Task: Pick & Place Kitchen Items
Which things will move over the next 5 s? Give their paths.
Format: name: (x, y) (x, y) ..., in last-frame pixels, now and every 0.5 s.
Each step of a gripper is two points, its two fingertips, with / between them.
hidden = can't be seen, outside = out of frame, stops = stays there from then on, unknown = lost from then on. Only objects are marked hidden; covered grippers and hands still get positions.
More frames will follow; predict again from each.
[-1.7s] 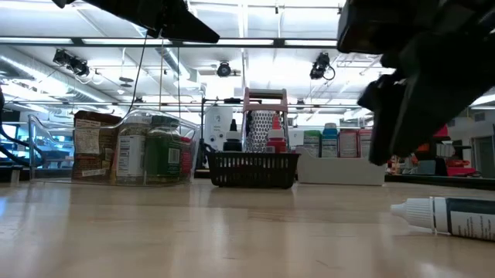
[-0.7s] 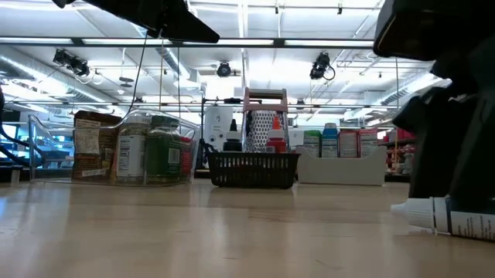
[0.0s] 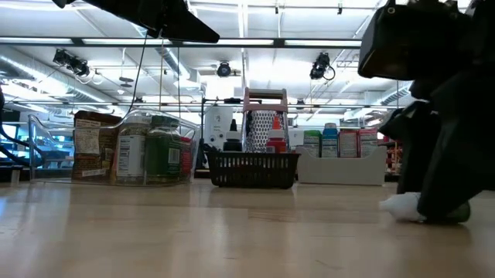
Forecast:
robot's left gripper: (216, 38)/(218, 38) (216, 39)/(218, 38) (221, 24)/(221, 17) outside outside outside outside (107, 3)/outside (103, 11)/(97, 4) (112, 16)/(106, 9) (122, 34)/(117, 29)
robot's right gripper: (426, 212)/(403, 210) (371, 210)/(361, 208) (255, 137)/(257, 139) (236, 122)/(240, 122) (237, 131)/(241, 131) (235, 129)/(243, 129) (228, 101)/(234, 103) (235, 51)/(241, 58) (247, 9)/(251, 20) outside outside

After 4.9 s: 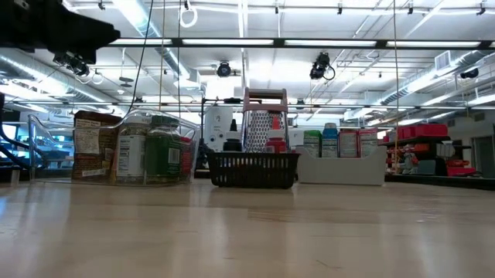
robot's left gripper: (120, 33)/(114, 28) (125, 39)/(120, 34) (125, 56)/(120, 52) (124, 61)/(117, 56) stops
robot's right gripper: outside outside outside outside outside outside outside/(396, 10) (410, 16)/(390, 28) (425, 21)/(401, 33) (424, 47)/(401, 56) (419, 53)/(397, 61)

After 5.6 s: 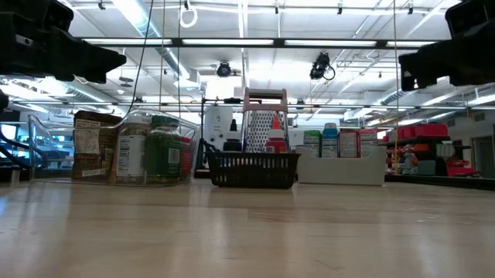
robot's right gripper: (420, 55)/(398, 64) (424, 45)/(402, 53) (420, 47)/(399, 55) (420, 47)/(399, 55) (420, 47)/(399, 54) (420, 43)/(400, 50) (415, 44)/(396, 49) (418, 18)/(401, 27) (408, 26)/(396, 32) stops

